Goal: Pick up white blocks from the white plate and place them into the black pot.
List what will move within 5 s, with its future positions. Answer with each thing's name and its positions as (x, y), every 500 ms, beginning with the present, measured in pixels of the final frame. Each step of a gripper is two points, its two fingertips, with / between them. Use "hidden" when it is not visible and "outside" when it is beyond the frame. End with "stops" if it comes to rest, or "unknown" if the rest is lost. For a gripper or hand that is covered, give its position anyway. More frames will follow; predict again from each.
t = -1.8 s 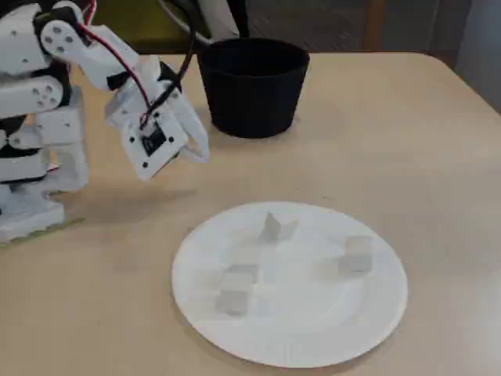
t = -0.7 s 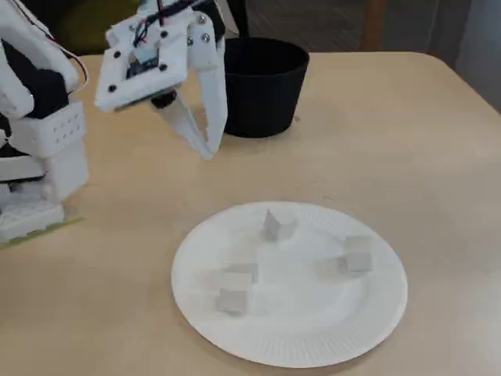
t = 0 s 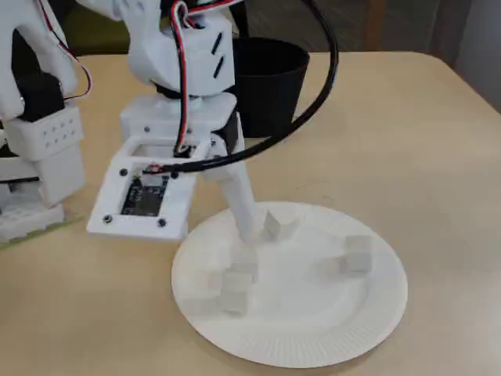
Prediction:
white block: (235, 294) hidden hidden hidden hidden (320, 11) hidden hidden hidden hidden hidden
gripper: (188, 238)/(241, 242) (192, 268)/(269, 278) (211, 294)/(281, 302) (240, 304)/(260, 306) (331, 193)/(352, 185) (285, 24)/(293, 11) (257, 43)/(271, 17) (274, 72)/(274, 72) (197, 190)/(197, 190) (211, 220)/(220, 220) (212, 222)/(237, 220)

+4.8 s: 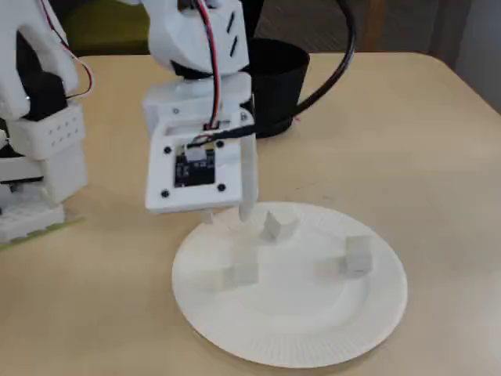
white block: (245, 266) (245, 266) (245, 266) hidden hidden hidden (296, 0) (283, 13) hidden hidden hidden
gripper: (214, 225)/(242, 222) (202, 229)/(243, 229) (214, 242)/(254, 242) (212, 253)/(275, 255) (223, 272)/(243, 274) (349, 135)/(369, 122) (300, 3)/outside (267, 47)/(273, 35) (264, 63)/(279, 43) (306, 169)/(306, 169) (327, 213)/(377, 207)

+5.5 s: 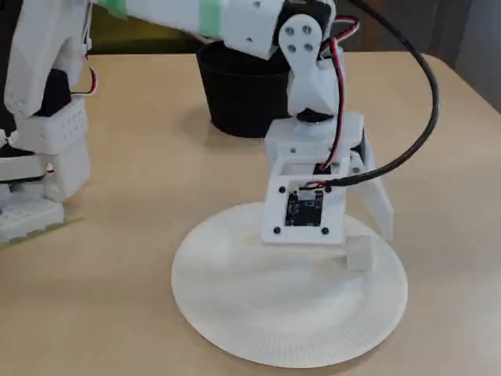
white block: (358, 254) (358, 254) (383, 141) (415, 1) (279, 37) (251, 47) hidden hidden hidden hidden hidden
gripper: (318, 240)/(383, 242) (329, 254)/(382, 256) (349, 244)/(369, 243) (411, 2)/outside (252, 38)/(260, 28) (247, 55)/(255, 46) (255, 59)/(270, 41) (289, 43)/(289, 43) (286, 142)/(286, 142) (275, 186)/(282, 182) (249, 199)/(298, 177)

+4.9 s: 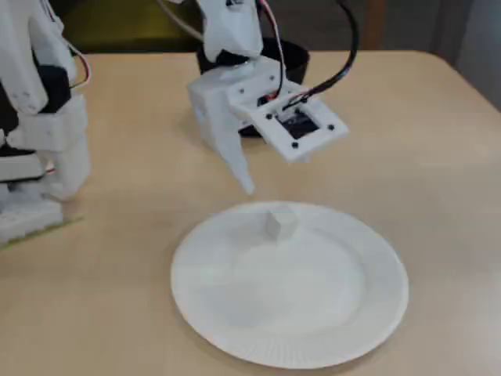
white block: (281, 223) (277, 225) (273, 227) (334, 158) hidden hidden hidden hidden hidden hidden hidden
gripper: (253, 193)/(302, 169) (247, 218)/(289, 200) (261, 232)/(278, 224) (306, 198)/(323, 187) (323, 1)/outside (256, 34)/(262, 20) (253, 43)/(267, 14) (261, 20)/(261, 20) (226, 145)/(226, 145) (222, 161)/(222, 161) (222, 161)/(222, 161)

